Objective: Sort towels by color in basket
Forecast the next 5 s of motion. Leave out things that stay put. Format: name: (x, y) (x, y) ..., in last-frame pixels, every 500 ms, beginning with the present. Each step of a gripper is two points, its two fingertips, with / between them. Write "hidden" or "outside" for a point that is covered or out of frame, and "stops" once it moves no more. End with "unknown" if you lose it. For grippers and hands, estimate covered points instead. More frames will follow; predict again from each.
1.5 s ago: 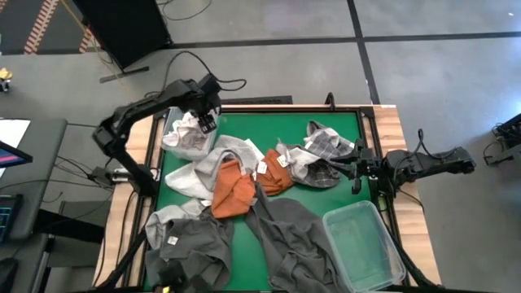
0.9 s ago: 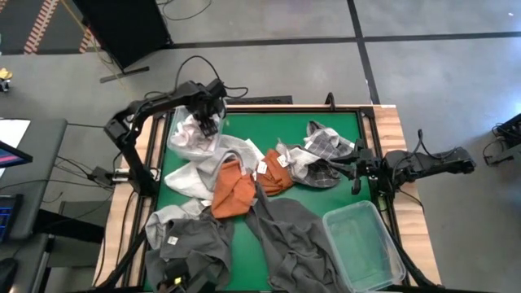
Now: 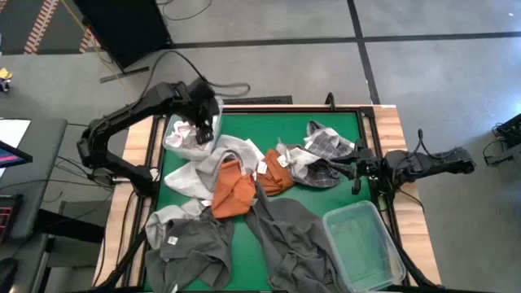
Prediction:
pale gray towel: (298, 160) (298, 160) (298, 160) (298, 160) (298, 160) (298, 160) (298, 160) (299, 160) (296, 157) (264, 144) (220, 115)
robot's left gripper: (210, 121)/(213, 131) (219, 155)/(219, 167) (219, 173)/(218, 186) (220, 180)/(220, 193) (239, 177)/(238, 190) (280, 167)/(279, 179) (301, 159)/(303, 174) (301, 151)/(304, 165) (297, 153)/(297, 154) (264, 120)/(264, 120) (200, 79)/(200, 79)
robot's right gripper: (329, 165)/(330, 160) (330, 164)/(330, 159) (331, 153)/(332, 148) (317, 158)/(318, 152) (307, 169)/(309, 156) (323, 174)/(326, 160) (326, 174)/(329, 161) (325, 173)/(329, 160) (324, 174)/(328, 161) stops

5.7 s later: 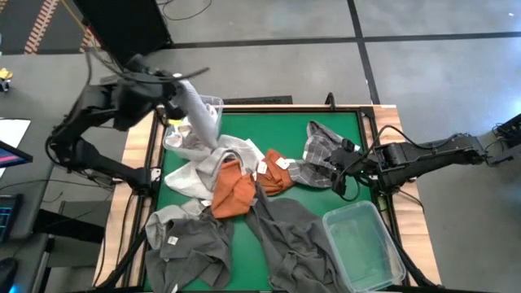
pale gray towel: (195, 112) (207, 112) (197, 94) (164, 105) (193, 123) (194, 130) stops
robot's left gripper: (177, 75)/(177, 75) (199, 91)/(199, 91) (166, 65)/(166, 65) (146, 70)/(146, 70) (180, 91)/(180, 91) (200, 111)/(200, 111) (205, 119)/(205, 119) (204, 135)/(204, 135) (205, 141)/(205, 141) (202, 129)/(205, 135) (196, 116)/(200, 124)
robot's right gripper: (319, 174)/(323, 160) (319, 174)/(323, 161) (320, 178)/(323, 165) (318, 178)/(321, 165) (315, 180)/(318, 167) stops

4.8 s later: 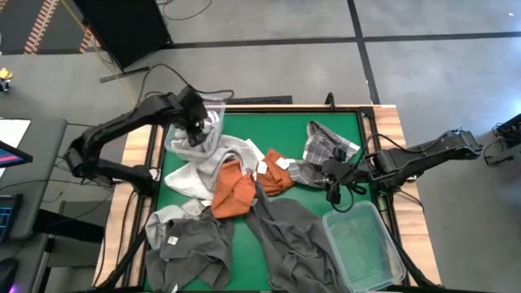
gray plaid towel: (322, 156) (322, 156) (322, 156) (321, 156) (320, 157) (319, 157) (318, 156) (316, 155) (315, 156) (315, 159) (314, 165)
robot's left gripper: (198, 122)/(201, 130) (203, 119)/(206, 127) (221, 152)/(221, 162) (241, 186)/(239, 196) (242, 181)/(241, 191) stops
robot's right gripper: (314, 183)/(317, 170) (313, 172)/(318, 158) (320, 164)/(326, 152) (328, 164)/(335, 153) (326, 165)/(331, 156) (326, 160)/(326, 159) (325, 161)/(325, 160) (321, 153)/(321, 153) (318, 146)/(318, 146) (318, 149)/(318, 148) (337, 166)/(337, 165)

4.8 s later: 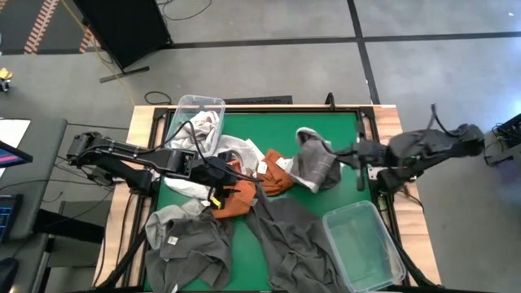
gray plaid towel: (314, 162) (313, 169) (311, 176) (310, 181) stops
robot's right gripper: (327, 158)/(327, 157) (331, 169)/(331, 169) (317, 159)/(318, 158) (309, 169)/(309, 168) (304, 175)/(304, 174) (305, 182)/(305, 180) (303, 186)/(303, 178) (302, 194)/(302, 182) (303, 195)/(302, 183) (305, 197)/(304, 186) (307, 196)/(306, 189)

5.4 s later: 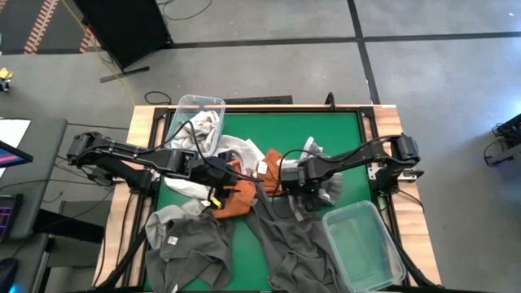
gray plaid towel: (311, 183) (309, 183) (320, 183) (327, 189) (337, 200) stops
robot's right gripper: (309, 192)/(309, 191) (306, 187)/(305, 186) (341, 194)/(341, 193) (365, 222)/(365, 221) (362, 244)/(362, 243) (355, 244)/(356, 238) (352, 236)/(351, 222) (330, 195)/(331, 181) (328, 189)/(330, 175) (325, 187)/(325, 184) (326, 188)/(326, 187)

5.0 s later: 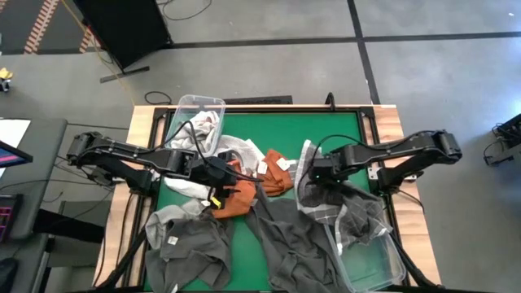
gray plaid towel: (339, 203) (337, 201) (336, 208) (337, 217) (337, 226) stops
robot's right gripper: (326, 188)/(326, 187) (326, 190)/(326, 190) (359, 220)/(359, 220) (355, 256)/(355, 255) (352, 265)/(352, 264) (353, 268)/(352, 260) (355, 257)/(352, 248) (327, 225)/(323, 213) (317, 196)/(318, 187) (316, 194)/(318, 187) (319, 198)/(321, 190)

